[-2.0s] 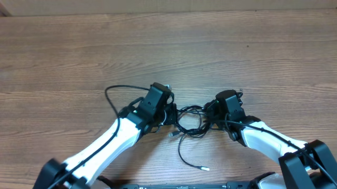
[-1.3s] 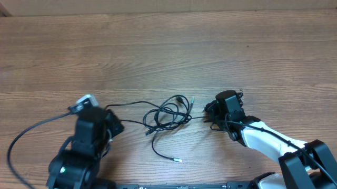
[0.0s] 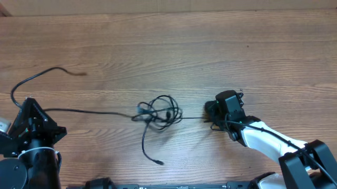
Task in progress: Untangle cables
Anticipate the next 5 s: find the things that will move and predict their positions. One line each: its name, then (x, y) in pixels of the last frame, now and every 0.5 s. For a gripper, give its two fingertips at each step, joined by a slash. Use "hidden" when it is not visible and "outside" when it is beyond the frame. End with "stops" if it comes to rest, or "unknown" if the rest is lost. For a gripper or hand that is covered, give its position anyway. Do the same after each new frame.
tangled black cables: (152, 113) (149, 120) (147, 125) stops
robot's left gripper: (30, 100)/(31, 99) (54, 119)/(78, 98) (107, 122)/(118, 109) (130, 126)/(134, 117) (158, 116)/(161, 113) (152, 123)/(156, 118) (154, 126)/(158, 121) (153, 124)/(156, 121) (155, 126)/(158, 123) (154, 128)/(158, 125) (159, 127)/(159, 127)
robot's right gripper: (208, 104)/(213, 111) (205, 97)/(216, 111) (205, 96)/(216, 111) stops

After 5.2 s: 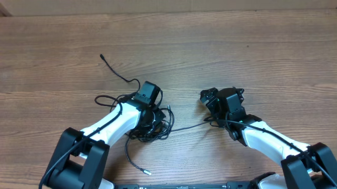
tangled black cables: (150, 125) (150, 125) (150, 125) (150, 124) (150, 123) (151, 121) (148, 117) (141, 108) (146, 107) (156, 109) (168, 110)
robot's left gripper: (159, 125)/(159, 125) (154, 122)/(156, 120) (163, 131)/(168, 128) (165, 127)/(170, 123) (165, 126)/(170, 122) (168, 124)/(168, 124) (161, 112)/(161, 112) (145, 103)/(145, 103) (143, 97)/(143, 97) (159, 109)/(159, 109) (173, 110)/(173, 110)
robot's right gripper: (204, 94)/(216, 111) (204, 94)/(216, 111) (204, 94)/(216, 111) (204, 94)/(216, 111) (204, 94)/(216, 111) (204, 94)/(216, 111) (200, 94)/(213, 109) (175, 112)/(188, 117) (166, 132)/(173, 132) (167, 123)/(174, 125) (170, 120)/(171, 121)

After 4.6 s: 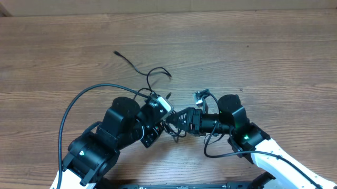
tangled black cables: (162, 111) (170, 109) (188, 108) (190, 113) (173, 122) (172, 125) (171, 126) (168, 127) (168, 125) (170, 120) (172, 121)
robot's left gripper: (165, 115)/(165, 115) (172, 105)/(173, 105) (100, 94)/(100, 94) (79, 107)/(89, 103) (110, 111)/(140, 110) (140, 120)/(156, 120) (144, 118)/(160, 116) (129, 123)/(130, 123) (142, 117)/(142, 117) (154, 119)/(155, 119) (151, 118)/(160, 116)
robot's right gripper: (168, 119)/(175, 123) (174, 124)/(174, 124) (216, 123)/(216, 123) (201, 111)/(201, 111) (184, 126)/(184, 126) (184, 128)/(184, 128) (184, 129)/(184, 129) (184, 133)/(184, 133) (182, 121)/(182, 121) (184, 114)/(184, 114) (185, 114)/(185, 114)

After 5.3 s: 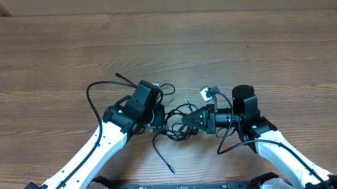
tangled black cables: (173, 121) (174, 128) (175, 125) (175, 125) (175, 125) (175, 125) (176, 124) (179, 120) (180, 119) stops
robot's left gripper: (155, 113)/(163, 114) (165, 115)/(171, 119) (155, 114)/(161, 118) (159, 118)/(167, 125) (156, 116)/(164, 122) (159, 118)/(167, 124) (167, 120)/(172, 123) (168, 112)/(174, 115) (174, 112)/(179, 114) (178, 114)/(178, 114) (141, 92)/(141, 92)
robot's right gripper: (183, 119)/(183, 119) (183, 125)/(183, 125) (187, 121)/(187, 121) (187, 121)/(187, 121) (187, 121)/(187, 121) (187, 121)/(187, 121) (187, 121)/(187, 121) (187, 121)/(187, 121) (187, 121)/(187, 121) (187, 122)/(187, 122) (203, 124)/(203, 124)

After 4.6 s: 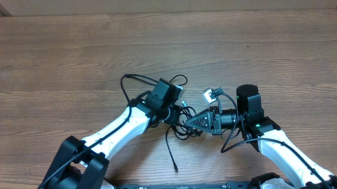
tangled black cables: (180, 119) (182, 117) (184, 117) (182, 119) (182, 119) (181, 119) (178, 118) (175, 117) (169, 115) stops
robot's left gripper: (174, 113)/(174, 113) (135, 89)/(135, 89) (108, 99)/(108, 99) (87, 117)/(102, 110) (104, 116)/(123, 109) (132, 112)/(148, 108) (146, 113)/(161, 111) (146, 113)/(162, 112) (148, 115)/(164, 115) (153, 117)/(169, 118) (154, 117)/(170, 117)
robot's right gripper: (187, 123)/(187, 123) (207, 123)/(207, 123) (220, 124)/(220, 124) (207, 108)/(209, 109) (193, 119)/(197, 119) (210, 119)/(219, 126) (214, 114)/(219, 118) (199, 111)/(199, 111) (184, 109)/(185, 109) (194, 115)/(204, 117) (194, 114)/(200, 115)

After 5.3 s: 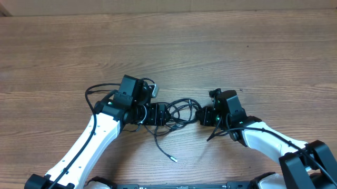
tangled black cables: (171, 114) (167, 114) (166, 121) (168, 124) (168, 122) (170, 120) (170, 121) (172, 122) (167, 117) (151, 113) (146, 116)
robot's left gripper: (154, 117)/(170, 117) (155, 112)/(170, 119) (158, 106)/(169, 122) (172, 111)/(179, 128) (185, 116)/(185, 117) (186, 114)/(187, 116) (189, 113)/(191, 120) (195, 117)/(195, 117) (186, 110)/(186, 110) (156, 98)/(156, 98) (151, 103)/(151, 103)
robot's right gripper: (197, 114)/(198, 114) (189, 118)/(189, 118) (185, 127)/(185, 127) (186, 131)/(186, 131) (186, 132)/(186, 132) (186, 131)/(186, 131) (186, 132)/(186, 132) (186, 132)/(186, 132) (185, 129)/(184, 128) (187, 123)/(196, 124) (188, 121)/(204, 124)

